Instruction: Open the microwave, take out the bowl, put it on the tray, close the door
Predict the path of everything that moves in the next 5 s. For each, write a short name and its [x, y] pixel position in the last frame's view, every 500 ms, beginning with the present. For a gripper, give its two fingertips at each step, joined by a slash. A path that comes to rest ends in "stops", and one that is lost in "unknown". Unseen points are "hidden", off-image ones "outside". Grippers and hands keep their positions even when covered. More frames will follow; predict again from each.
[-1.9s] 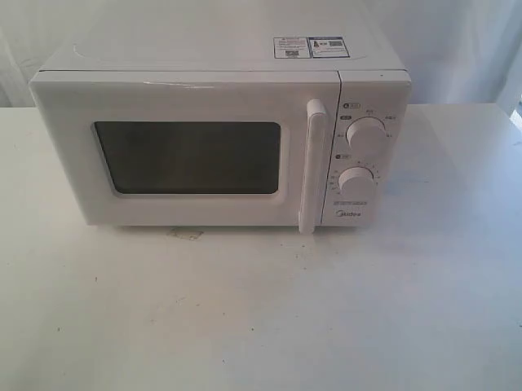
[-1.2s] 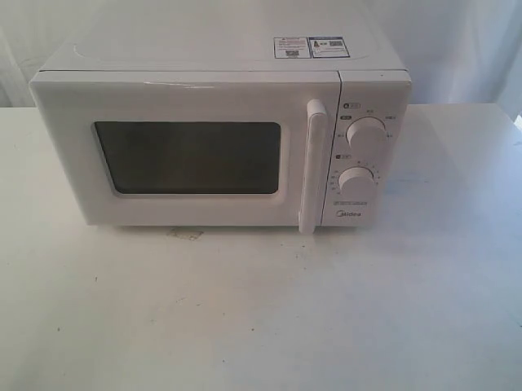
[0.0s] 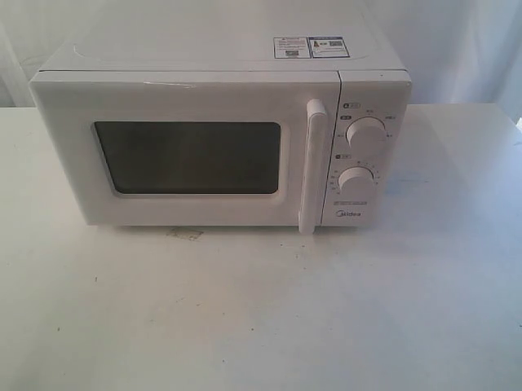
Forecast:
robot's right gripper: outside outside outside outside outside [414, 175]/[414, 175] [326, 180]/[326, 180] [339, 139]/[342, 133] [327, 153]/[348, 124] [310, 168]/[327, 142] [332, 172]/[346, 147]

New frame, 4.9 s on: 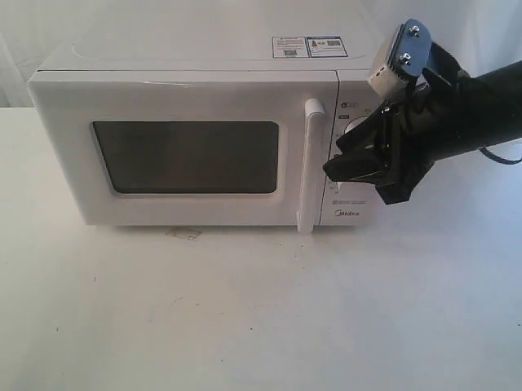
white microwave door: [187, 150] [186, 151] [186, 152] [185, 152] [181, 168] [179, 175] [170, 187] [122, 218] [72, 242] [47, 244] [47, 244]
robot's right gripper: [327, 172]/[341, 147] [317, 155]/[335, 134] [289, 159]/[309, 138] [290, 159]/[302, 147] [282, 193]/[286, 184] [294, 231]/[307, 209] [345, 246]/[356, 230] [287, 211]/[287, 211] [281, 219]/[282, 219] [271, 228]/[271, 228] [191, 286]/[191, 286]

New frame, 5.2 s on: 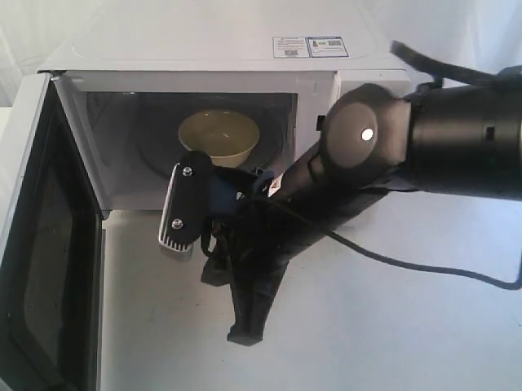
cream bowl: [219, 140] [219, 140] [219, 140] [219, 140] [219, 140] [219, 140] [219, 140] [219, 140] [219, 140] [224, 159] [230, 178]
robot's right gripper: [207, 282]/[207, 281] [220, 179]/[220, 179] [195, 200]/[196, 159] [202, 189]/[208, 150] [206, 195]/[209, 153] [203, 177]/[206, 136] [204, 186]/[209, 147] [198, 179]/[205, 141] [199, 168]/[204, 148] [195, 169]/[195, 166] [188, 207]/[190, 204]

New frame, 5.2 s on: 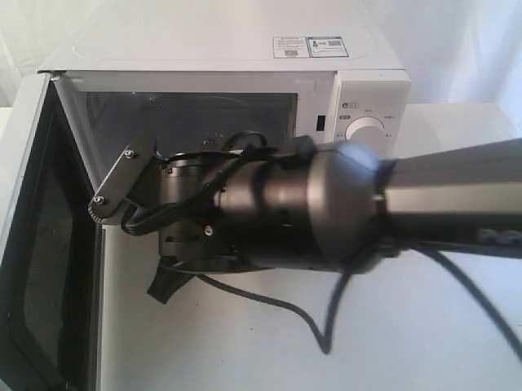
cream bowl: [232, 186] [317, 224] [402, 263] [438, 280] [439, 283] [440, 286] stops
robot's right gripper: [202, 222]/[205, 218] [371, 291]/[374, 288] [397, 291]/[401, 289] [393, 295]/[397, 292] [391, 305]/[414, 288] [406, 257]/[427, 247] [422, 213]/[422, 213] [436, 224]/[436, 224] [456, 217]/[456, 216] [454, 210]/[454, 210] [454, 210]/[454, 209]

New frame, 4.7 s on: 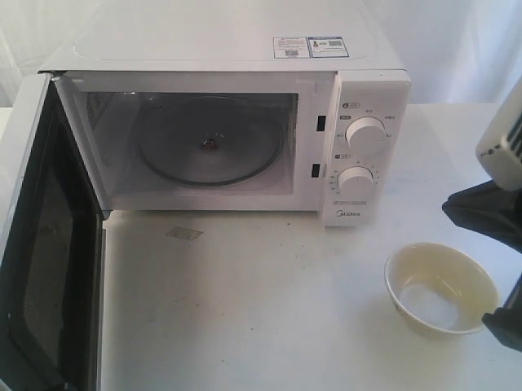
white microwave door: [47, 244] [47, 244] [178, 177] [187, 154] [188, 150] stops
robot's left gripper: outside outside [51, 111]/[52, 111] [39, 159]/[41, 160] outside outside stops
robot's right gripper: [454, 210]/[454, 210] [455, 209]/[455, 209] [433, 203]/[433, 203] [280, 140]/[280, 140] [241, 118]/[241, 118] [257, 113]/[257, 113] [283, 126]/[283, 126] [372, 186]/[372, 186] [377, 208]/[377, 208] [397, 174]/[397, 174] [485, 157]/[485, 157]

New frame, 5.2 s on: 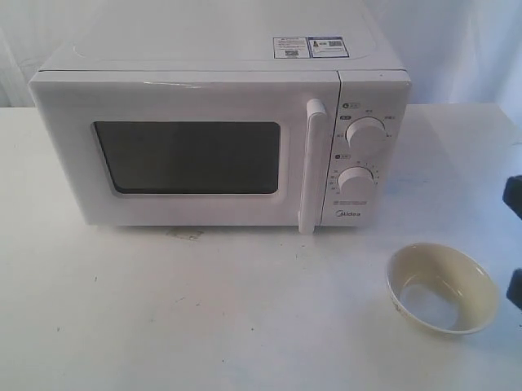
robot's right gripper: [510, 183]/[510, 183] [511, 278]/[511, 278] [512, 286]/[513, 286] [503, 307]/[503, 307] outside outside stops

